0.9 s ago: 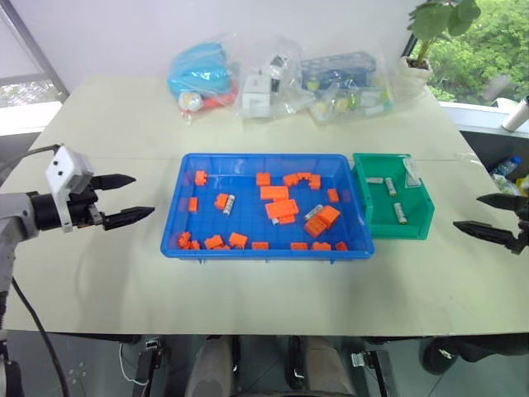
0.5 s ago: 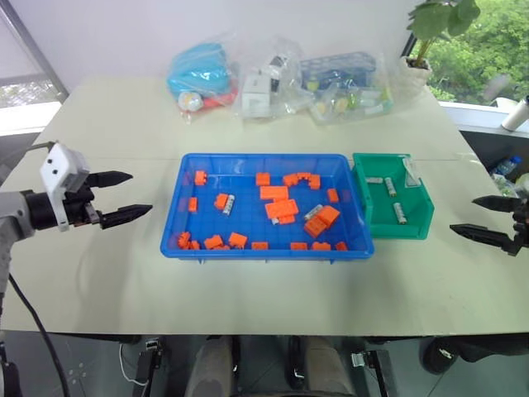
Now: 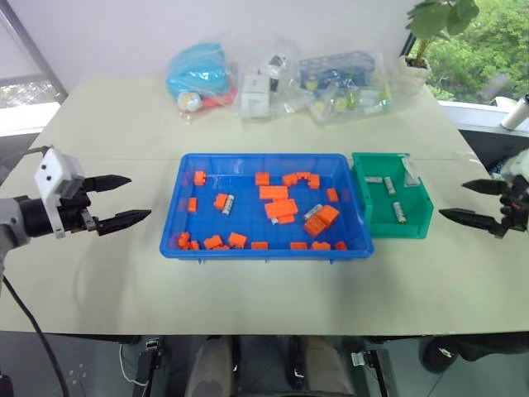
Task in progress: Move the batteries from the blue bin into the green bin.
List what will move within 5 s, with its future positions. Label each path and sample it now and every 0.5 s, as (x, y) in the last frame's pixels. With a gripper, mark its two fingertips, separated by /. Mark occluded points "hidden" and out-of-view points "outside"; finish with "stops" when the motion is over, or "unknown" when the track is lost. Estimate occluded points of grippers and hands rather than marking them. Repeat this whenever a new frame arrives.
silver battery: (228, 204) (225, 205) (224, 205) (224, 205) (311, 147) (397, 173) hidden hidden hidden hidden hidden
long orange brick: (281, 208) (278, 208) (276, 208) (276, 208) (280, 209) (276, 209) (278, 209) (279, 209) (272, 207) (252, 224) (246, 228)
left gripper: (132, 180)/(152, 211) (157, 185)/(172, 221) (162, 192)/(177, 229) (161, 184)/(178, 221) (180, 180)/(194, 217) (194, 176)/(206, 212) (195, 175)/(206, 211) (187, 177)/(201, 214) (181, 181)/(197, 218) (184, 173)/(199, 211) (184, 173)/(199, 210)
right gripper: (461, 184)/(438, 211) (299, 173)/(284, 203) (234, 192)/(225, 212) (223, 201)/(215, 216) (312, 138)/(296, 157) (382, 168)/(365, 187) (307, 174)/(299, 206) (275, 186)/(274, 220) (274, 198)/(275, 223) (261, 185)/(260, 206) (259, 192)/(257, 214)

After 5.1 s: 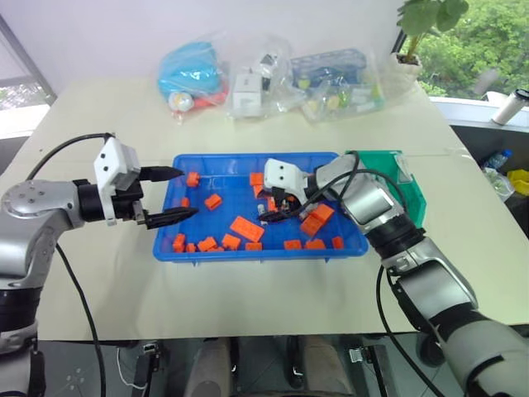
silver battery: (262, 214) (263, 213) (263, 211) (309, 212) (355, 212) (383, 218) hidden hidden hidden (388, 219) (387, 219)
silver battery: (308, 211) hidden hidden hidden hidden (306, 211) (312, 211) (310, 212) (322, 180) (346, 156) (384, 197)
left gripper: (184, 173)/(198, 210) (190, 179)/(203, 218) (190, 178)/(203, 217) (204, 177)/(215, 216) (217, 175)/(227, 215) (227, 175)/(235, 216) (229, 179)/(236, 218) (229, 178)/(237, 218) (229, 174)/(237, 213) (230, 170)/(239, 209) (237, 170)/(246, 209)
right gripper: (259, 194)/(257, 218) (266, 201)/(269, 233) (264, 200)/(267, 223) (318, 188)/(310, 207) (372, 175)/(353, 191) (387, 127)/(355, 157) (313, 187)/(298, 210) (306, 196)/(295, 221) (319, 171)/(304, 188) (344, 152)/(326, 163) (398, 156)/(365, 179)

